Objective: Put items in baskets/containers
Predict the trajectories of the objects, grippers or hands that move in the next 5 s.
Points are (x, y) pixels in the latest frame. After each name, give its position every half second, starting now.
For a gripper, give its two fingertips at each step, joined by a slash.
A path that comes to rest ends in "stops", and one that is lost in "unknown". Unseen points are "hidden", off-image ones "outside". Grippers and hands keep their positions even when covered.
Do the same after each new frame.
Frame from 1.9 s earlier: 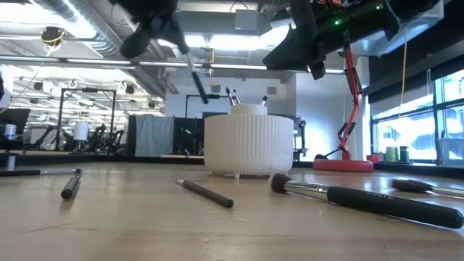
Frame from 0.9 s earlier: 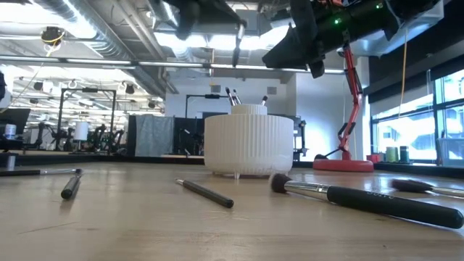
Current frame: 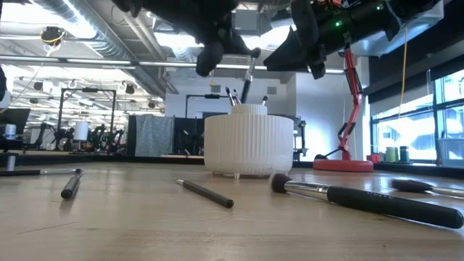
medium black makeup brush: (248, 78) (249, 70) (246, 87) (243, 116) stops
fluffy fan makeup brush: (444, 191) (444, 191) (444, 191) (444, 191) (444, 191) (443, 191) (442, 191) (403, 156) (339, 98) (274, 40) (245, 78)
robot's left gripper: (249, 52)/(249, 52) (249, 41)/(249, 41) (244, 58)/(244, 59) (236, 72)/(236, 74) (213, 66)/(215, 72) (192, 34)/(197, 41) (192, 34)/(196, 40) (191, 36)/(195, 43) (192, 38)/(196, 45) (198, 44)/(202, 49) (203, 51)/(206, 56)
robot's right gripper: (265, 63)/(268, 67) (265, 63)/(268, 67) (265, 64)/(268, 68) (284, 68)/(288, 72) (347, 119)/(350, 125) (446, 171)/(450, 178) (432, 212)/(438, 212) (418, 217)/(418, 216) (337, 116)/(337, 116) (275, 13)/(275, 13) (244, 59)/(245, 60)

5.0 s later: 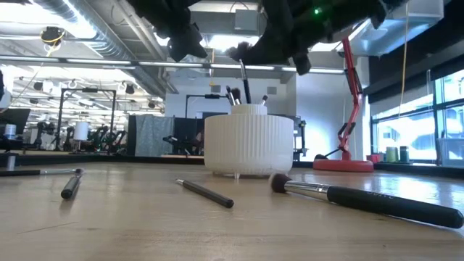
fluffy fan makeup brush: (245, 78) (238, 105) (238, 105) (238, 105) hidden (238, 105) stops
thick black Solve makeup brush: (367, 201) (367, 201) (367, 201) (367, 201) (358, 178) (319, 110) (268, 60) (254, 87) (251, 102) (248, 117) (248, 117)
robot's left gripper: (203, 51)/(206, 56) (201, 65)/(203, 69) (204, 72)/(206, 76) (198, 77)/(199, 82) (187, 85)/(188, 89) (186, 85)/(187, 89) (191, 84)/(191, 88) (184, 89)/(184, 93) (175, 92)/(175, 96) (117, 101)/(115, 100) (85, 143)/(88, 145)
robot's right gripper: (244, 59)/(245, 60) (255, 70)/(259, 77) (288, 112)/(291, 121) (268, 171)/(276, 176) (282, 192)/(284, 192) (273, 68)/(274, 68) (252, 35)/(253, 35) (251, 71)/(253, 71) (247, 72)/(253, 73) (267, 51)/(273, 51) (273, 58)/(279, 57)

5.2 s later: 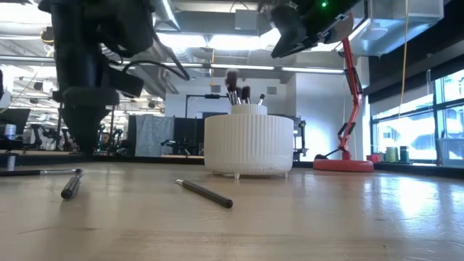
slim brush with long silver ferrule: (36, 173) (36, 173) (48, 162) (183, 54) (222, 63) (254, 80) (256, 111) (257, 116) stops
thin black makeup brush: (71, 186) (71, 186) (71, 186) (71, 186) (71, 186) (71, 186) (71, 186) (71, 186) (71, 186) (72, 187) (93, 151)
robot's left gripper: (87, 153)/(89, 156) (76, 169)/(77, 174) (89, 166)/(89, 166) (212, 24)/(212, 24) outside (266, 46)/(267, 46) (253, 62)/(258, 60) (155, 64)/(149, 59) (90, 157)/(75, 157) (76, 185)/(60, 187) (82, 171)/(81, 171)
robot's right gripper: (273, 55)/(279, 55) (270, 55)/(275, 56) (269, 53)/(274, 54) (291, 38)/(297, 39) (310, 35)/(316, 36) (320, 31)/(326, 32) (319, 30)/(325, 31) (320, 28)/(326, 29) (314, 25)/(320, 26) (312, 27)/(317, 29) (312, 27)/(317, 29)

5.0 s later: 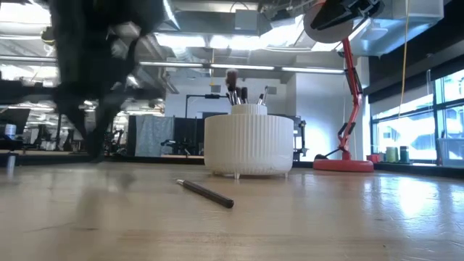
fluffy fan makeup brush: (238, 105) (238, 105) (244, 112) stops
thin black makeup brush: (94, 149) (224, 62) (239, 74) (240, 87) (242, 99) (243, 108) (242, 114) (242, 119) stops
robot's left gripper: (93, 165)/(92, 165) (208, 45)/(208, 45) (224, 54)/(224, 54) (234, 57)/(234, 57) (237, 70)/(236, 70) (239, 59)/(231, 67) (229, 49)/(227, 59) (207, 86)/(209, 92) (187, 118)/(190, 122) (184, 121)/(180, 126) (175, 181)/(160, 192)
robot's right gripper: (312, 27)/(317, 29) (312, 28)/(318, 29) (314, 31)/(320, 32) (317, 34)/(322, 34) (317, 34)/(322, 35) (317, 35)/(322, 36) (312, 47)/(317, 49) (300, 65)/(304, 67) (276, 51)/(281, 55) (282, 54)/(284, 59) (285, 56)/(287, 63)

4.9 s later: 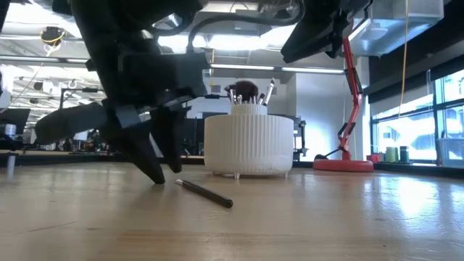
fine-tipped black makeup brush: (204, 193) (208, 192) (221, 189) (228, 107) (231, 68) (234, 82) (244, 115) (247, 122) stops
robot's left gripper: (175, 176)/(161, 186) (176, 189)/(162, 196) (169, 196)/(168, 196) (192, 102)/(192, 103) (215, 51)/(215, 51) (222, 60)/(221, 60) (233, 55)/(229, 59) (213, 67)/(209, 73) (36, 110)/(19, 107) outside outside
robot's right gripper: (283, 54)/(285, 60) (293, 61)/(295, 67) (294, 61)/(296, 67) (294, 61)/(296, 68) (295, 62)/(296, 68) (297, 64)/(298, 70) (297, 64)/(298, 70) (305, 72)/(307, 77) stops

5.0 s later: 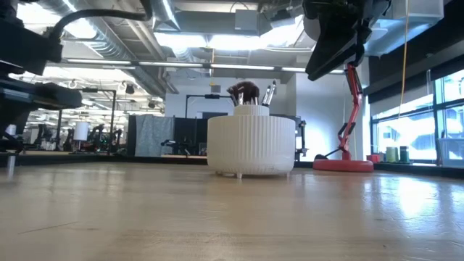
slender black and silver makeup brush: hidden hidden hidden (45, 136) (220, 66) (219, 90) (224, 88) (238, 76) (241, 98) (244, 103) (245, 107)
robot's left gripper: outside outside outside (31, 164)/(29, 165) (201, 49)/(200, 49) (200, 67)/(200, 68) (207, 65)/(207, 66) (224, 54)/(223, 54) (233, 71)/(231, 72) (243, 63)/(234, 70) (242, 59)/(239, 69)

